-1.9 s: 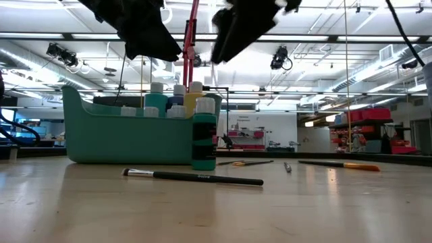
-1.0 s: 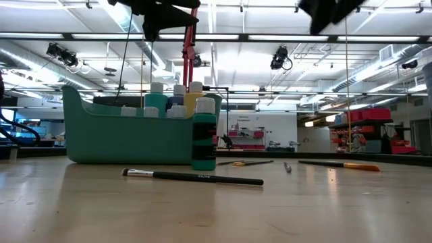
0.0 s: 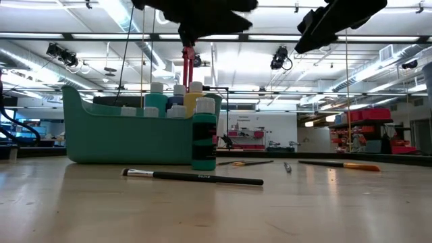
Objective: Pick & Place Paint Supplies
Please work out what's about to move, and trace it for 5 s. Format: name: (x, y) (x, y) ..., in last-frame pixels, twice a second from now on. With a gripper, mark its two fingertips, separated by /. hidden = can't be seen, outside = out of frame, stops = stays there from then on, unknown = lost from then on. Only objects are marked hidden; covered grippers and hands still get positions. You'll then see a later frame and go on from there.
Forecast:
green paint bottle with white cap: (204, 134) (204, 134) (204, 134) (204, 134) (205, 134) (202, 109) (176, 71) (142, 89) (133, 125) (134, 132) (135, 133)
robot's left gripper: (251, 30)/(258, 12) (218, 84)/(230, 74) (205, 98)/(218, 92) (207, 116)/(220, 114) (211, 113)/(220, 111) (222, 89)/(229, 86) (178, 36)/(183, 30) (143, 81)/(150, 80) (138, 108)/(146, 106) (136, 116)/(146, 113) (144, 103)/(152, 98)
robot's right gripper: (314, 39)/(297, 52) (311, 35)/(295, 49) (311, 35)/(295, 49) (307, 29)/(291, 44) (306, 28)/(290, 43) (306, 28)/(290, 43) (306, 28)/(290, 43) (304, 25)/(288, 40) (304, 25)/(288, 40) (304, 25)/(288, 40) (290, 31)/(280, 43)

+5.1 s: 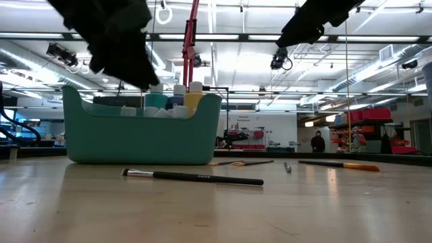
black paint bottle with white cap: hidden hidden hidden hidden hidden hidden hidden hidden hidden (413, 68) (303, 69)
robot's left gripper: (150, 89)/(158, 84) (154, 77)/(162, 73) (152, 84)/(157, 81) (158, 81)/(164, 77) (158, 81)/(164, 77) (161, 79)/(167, 74) (161, 78)/(167, 73) (162, 78)/(169, 72) (165, 76)/(171, 70) (177, 64)/(183, 54) (191, 47)/(198, 32)
robot's right gripper: (284, 34)/(278, 45) (294, 26)/(282, 42) (294, 26)/(282, 42) outside/(339, 8) outside outside outside outside outside outside/(374, 38) (250, 37)/(237, 39)

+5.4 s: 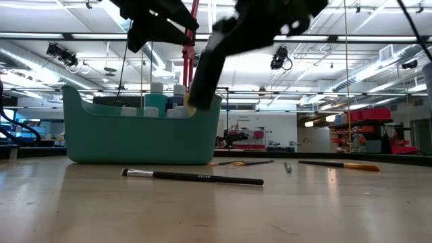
black paint bottle with white cap: (208, 71) (197, 119) (198, 125) (197, 129) (196, 131) (195, 134) (195, 134) (195, 134) (195, 134) (194, 134) (177, 127)
robot's left gripper: (192, 43)/(199, 29) (192, 40)/(196, 25) (191, 40)/(196, 25) (184, 49)/(188, 36) (174, 62)/(179, 51) (176, 60)/(180, 51) (177, 62)/(182, 50) (200, 88)/(207, 80) (199, 104)/(208, 98) (200, 115)/(209, 112) (201, 112)/(207, 108)
robot's right gripper: (213, 60)/(204, 63) (200, 105)/(194, 108) (200, 113)/(193, 116) (203, 111)/(192, 115) (217, 68)/(207, 77) (273, 30)/(258, 46) (330, 43)/(310, 55) (353, 35)/(331, 51) (349, 39)/(329, 54) stops

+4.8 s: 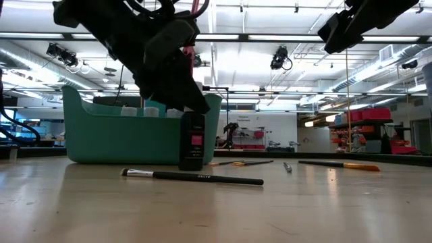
black paint bottle with white cap: (192, 134) (160, 120) (128, 106) (102, 112) (104, 127) (106, 133) stops
robot's left gripper: (202, 114)/(207, 112) (193, 86)/(199, 81) (139, 62)/(145, 58) (107, 97)/(114, 96) (108, 107)/(116, 108) (111, 111)/(122, 111) (112, 108)/(124, 108) (121, 79)/(131, 78) (159, 51)/(165, 46) (182, 24)/(184, 14) (208, 67)/(211, 61)
robot's right gripper: (347, 37)/(327, 52) (346, 35)/(326, 51) (343, 31)/(323, 47) (338, 25)/(319, 43) (332, 28)/(315, 44) (332, 28)/(315, 44) (332, 29)/(314, 43) (310, 39)/(303, 51) (303, 55)/(305, 62) (307, 50)/(306, 61) (306, 54)/(305, 64)

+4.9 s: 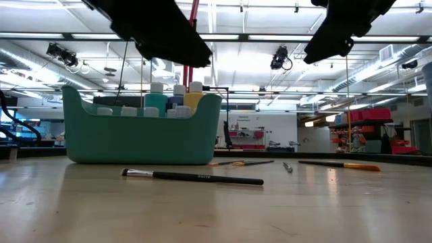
black brush with silver ferrule: (193, 178) (193, 178) (193, 178) (193, 178) (194, 178) (198, 172) (220, 152) (256, 125) (273, 107) (276, 102) (277, 99)
robot's left gripper: (209, 65)/(212, 59) (181, 64)/(180, 57) (180, 107)/(177, 98) (176, 165)/(171, 164) (169, 183)/(166, 183) (165, 186)/(164, 186) (206, 150)/(205, 150) (245, 127)/(245, 128) (275, 86)/(276, 86) (262, 98)/(262, 98) (268, 92)/(269, 92)
robot's right gripper: (306, 53)/(305, 63) (307, 54)/(305, 64) (306, 54)/(305, 64) (305, 52)/(303, 62) (305, 52)/(303, 62) (301, 48)/(299, 58) (277, 55)/(270, 70) (287, 77)/(274, 91) (290, 109)/(278, 118) (281, 108)/(276, 113) (280, 110)/(278, 111)

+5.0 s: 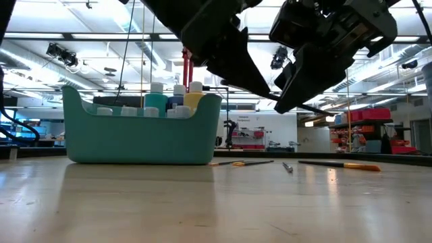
black brush with silver ferrule: (277, 99) (278, 89) (315, 21) hidden hidden hidden hidden hidden hidden hidden hidden
robot's left gripper: (268, 92)/(269, 92) (259, 43)/(262, 43) outside outside outside outside outside outside outside (119, 9)/(118, 6) (91, 69)/(86, 64)
robot's right gripper: (280, 110)/(278, 111) (279, 106)/(278, 107) (306, 20)/(306, 21) outside/(367, 2) (407, 42)/(404, 45) outside/(425, 54) (431, 11)/(409, 26) (372, 25)/(366, 35) (351, 4)/(340, 23) (327, 3)/(318, 23) (319, 11)/(313, 30)

